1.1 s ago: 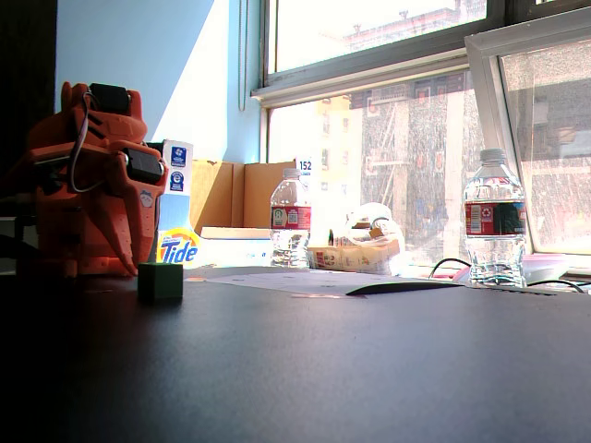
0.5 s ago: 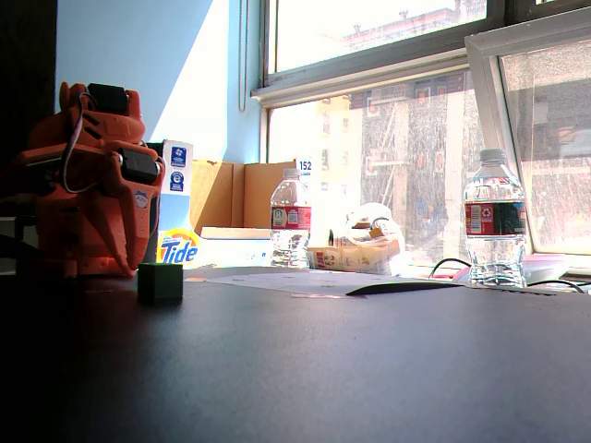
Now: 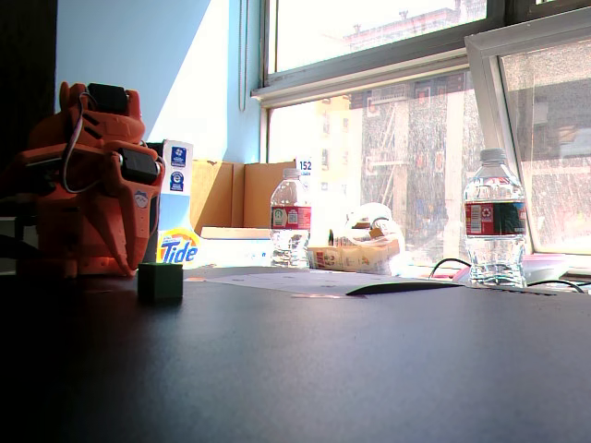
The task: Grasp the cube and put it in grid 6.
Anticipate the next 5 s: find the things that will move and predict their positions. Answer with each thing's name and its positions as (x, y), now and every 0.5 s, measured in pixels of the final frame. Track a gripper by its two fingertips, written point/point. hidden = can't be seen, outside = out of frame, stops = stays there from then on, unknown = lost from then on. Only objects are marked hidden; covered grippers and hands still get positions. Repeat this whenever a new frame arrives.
small green cube: (161, 281) (161, 281) (161, 281) (161, 281) (161, 281) (161, 281) (161, 281) (156, 281) (167, 243) (221, 175) (281, 198)
orange robot gripper: (130, 275)/(135, 269) (130, 275)/(135, 269) (127, 243)/(134, 236) (125, 212)/(133, 203) (117, 198)/(133, 191) (118, 225)/(147, 220) (137, 265)/(175, 262) (141, 284)/(172, 289) (152, 250)/(177, 258) (202, 182)/(234, 186) (265, 210)/(296, 212)

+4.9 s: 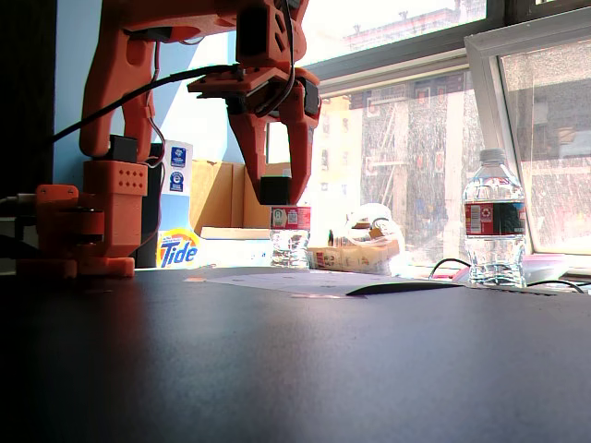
small green cube: (277, 190) (296, 230) (290, 247) (284, 264) (282, 271) stops
orange robot gripper: (261, 203)/(293, 204) (279, 240)/(310, 244) (275, 233)/(318, 236) (271, 225)/(326, 227) (242, 174)/(275, 172) (201, 132)/(208, 126) (169, 151)/(175, 145) (154, 202)/(159, 196) (147, 247)/(151, 241) (137, 275)/(140, 269) (133, 274)/(137, 268)

